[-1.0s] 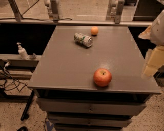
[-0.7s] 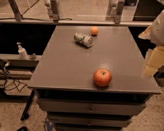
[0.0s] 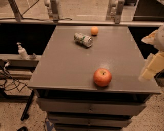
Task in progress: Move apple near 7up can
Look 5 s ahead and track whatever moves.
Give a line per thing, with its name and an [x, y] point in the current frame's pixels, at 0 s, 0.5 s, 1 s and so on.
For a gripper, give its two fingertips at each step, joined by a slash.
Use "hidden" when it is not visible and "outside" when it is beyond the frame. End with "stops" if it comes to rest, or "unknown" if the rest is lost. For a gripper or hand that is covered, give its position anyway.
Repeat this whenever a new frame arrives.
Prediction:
red apple: [102, 77] [102, 77] [102, 77] [102, 77] [102, 76] [106, 72] [111, 66] [114, 60] [111, 56] [107, 51] [105, 47]
robot gripper with yellow fingers: [141, 79]/[142, 40] [124, 84]/[128, 48] [110, 85]/[117, 52] [103, 87]/[110, 59] [98, 83]/[103, 66] [101, 78]/[106, 63] [106, 72]/[110, 58] [109, 66]/[113, 52] [106, 62]/[111, 48] [103, 56]/[107, 44] [101, 51]/[105, 40]

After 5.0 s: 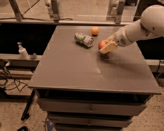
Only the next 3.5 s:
red apple: [105, 47] [102, 44] [99, 43] [97, 43] stops
robot gripper with yellow fingers: [101, 51]/[105, 40] [99, 49]/[103, 38] [95, 48]/[99, 37] [94, 48]/[98, 37] [93, 48]/[98, 37] [92, 50]/[98, 36] [94, 52]/[103, 34] [103, 50]/[112, 31]

